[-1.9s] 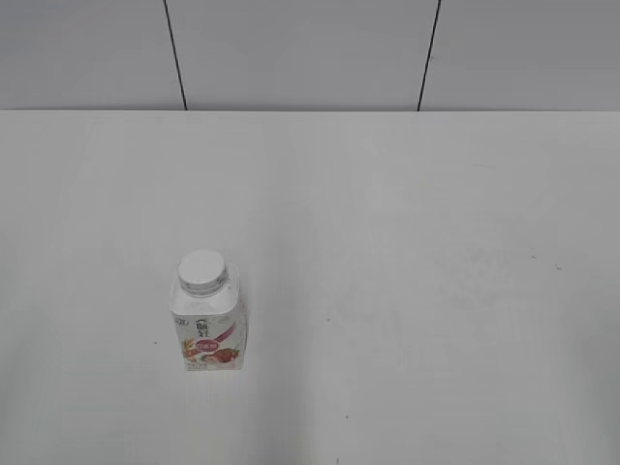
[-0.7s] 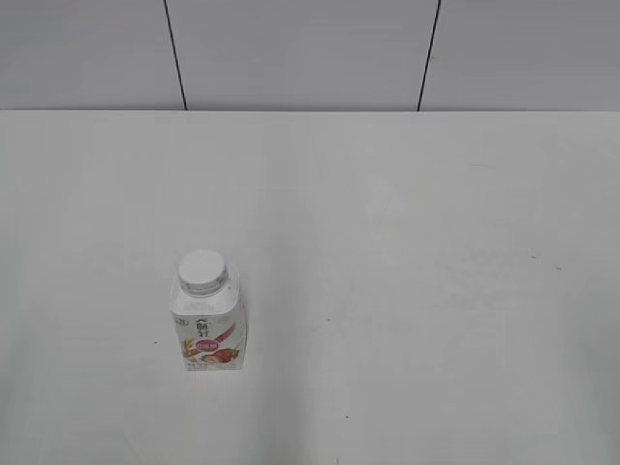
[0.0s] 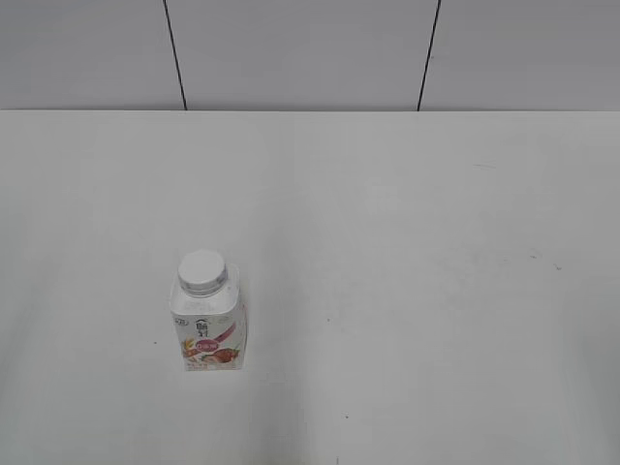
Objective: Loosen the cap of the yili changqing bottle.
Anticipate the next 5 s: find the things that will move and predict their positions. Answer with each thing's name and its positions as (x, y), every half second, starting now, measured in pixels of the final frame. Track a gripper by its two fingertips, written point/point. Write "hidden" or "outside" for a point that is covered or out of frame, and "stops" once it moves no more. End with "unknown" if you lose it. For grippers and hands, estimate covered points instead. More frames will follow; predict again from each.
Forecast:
robot's left gripper: outside outside outside outside/(12, 196) (66, 200)/(111, 226) (109, 245)/(139, 272) (119, 284)/(128, 321) (137, 295)/(133, 335) (152, 305)/(145, 351) (160, 317)/(153, 365) (160, 311)/(155, 359)

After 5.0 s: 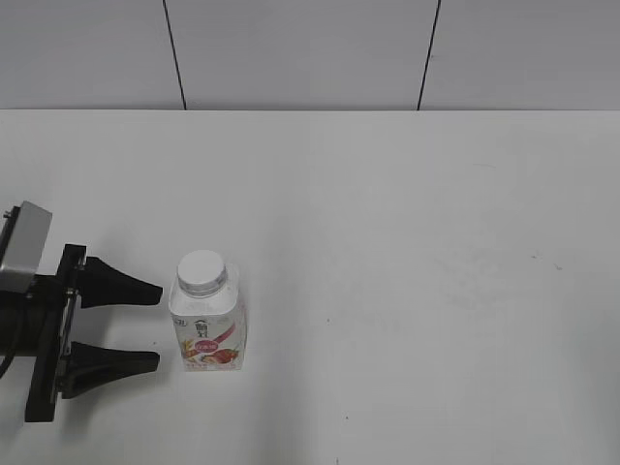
white yogurt bottle: (208, 316) (208, 316) (208, 316) (208, 316) (208, 316) (208, 316) (208, 315) (219, 303) (260, 265) (301, 228) (311, 246)
white bottle cap: (202, 270) (202, 270) (202, 270) (202, 270) (202, 270) (202, 270) (202, 269) (213, 257) (254, 218) (294, 181) (308, 200)
robot's left gripper: (160, 311)/(155, 359) (160, 307)/(156, 355) (160, 304)/(157, 352) (161, 294)/(157, 353) (202, 307)/(196, 362) (223, 298)/(219, 350) (225, 305)/(222, 351) (227, 306)/(226, 342) (278, 273)/(284, 305) (314, 228)/(319, 259) (323, 245)/(325, 274)

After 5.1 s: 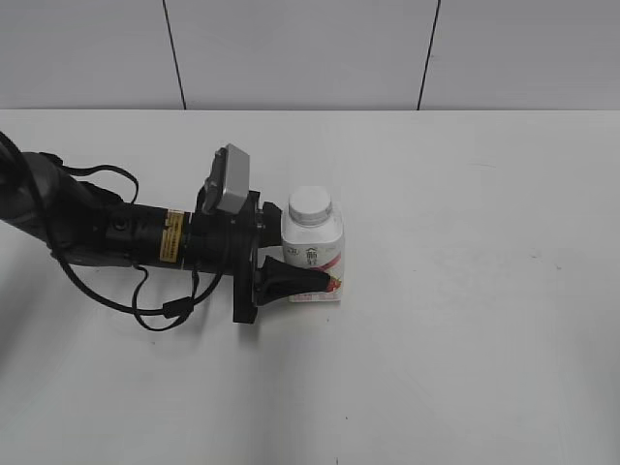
white yogurt bottle: (313, 249) (317, 260) stops
white bottle cap: (310, 203) (314, 216) (314, 217) (314, 217) (314, 217) (315, 217) (316, 218) stops
robot's left gripper: (326, 249)/(328, 279) (328, 263)/(330, 292) stops
robot's right gripper: outside outside outside outside outside outside (583, 166)/outside (390, 160)/(445, 173) (319, 187)/(371, 195) (296, 205)/(348, 209) (298, 220)/(346, 221)

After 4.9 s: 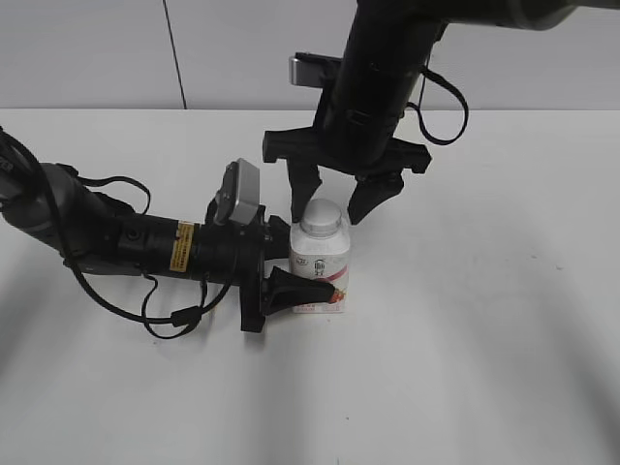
robot's right gripper: (297, 217)/(347, 218) (304, 221)/(342, 221) (310, 230)/(334, 212) (318, 234)/(325, 208) (323, 236)/(315, 207) (323, 237)/(314, 206) (313, 233)/(308, 192) (313, 209)/(354, 187) (298, 194)/(354, 197) (290, 196)/(346, 202) (291, 213)/(343, 217)

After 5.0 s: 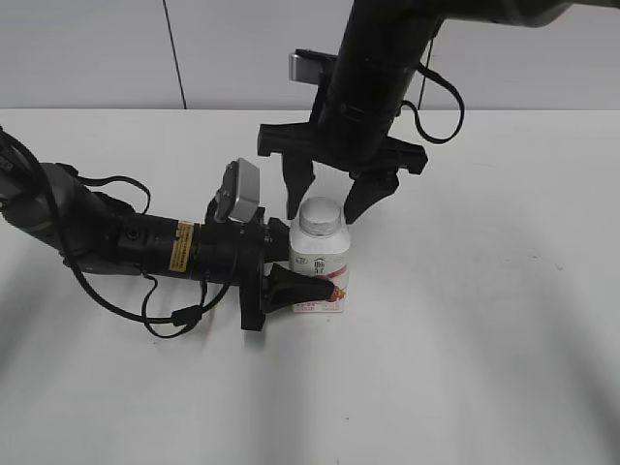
robot's right gripper: (292, 213)/(343, 217) (299, 215)/(338, 217) (305, 225)/(330, 209) (316, 231)/(319, 204) (318, 232)/(318, 204) (319, 240)/(319, 203) (302, 202)/(327, 170) (292, 188)/(345, 182) (290, 207)/(344, 206) (290, 220)/(343, 219) (298, 221)/(335, 217)

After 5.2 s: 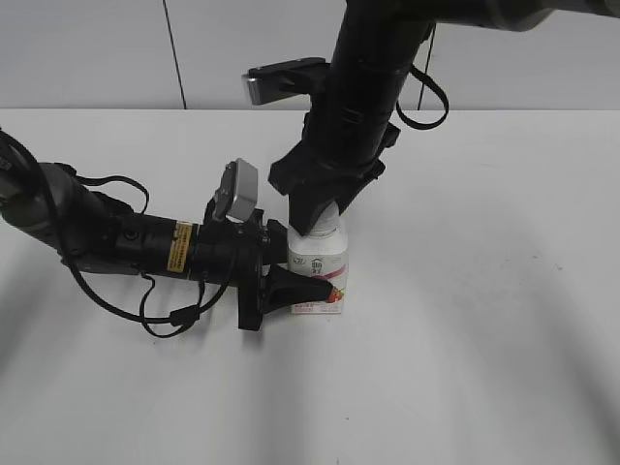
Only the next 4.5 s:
white bottle cap: (318, 213) (315, 214) (315, 212) (321, 174) (408, 142) (458, 189) (509, 235) (510, 224) (509, 224) (507, 230)
robot's right gripper: (300, 228)/(326, 212) (311, 235)/(309, 207) (315, 232)/(307, 203) (317, 193)/(316, 165) (401, 158)/(418, 139) (489, 186)/(516, 185) (489, 240)/(517, 239) (493, 227)/(521, 225) (489, 220)/(526, 218) (485, 220)/(528, 218)

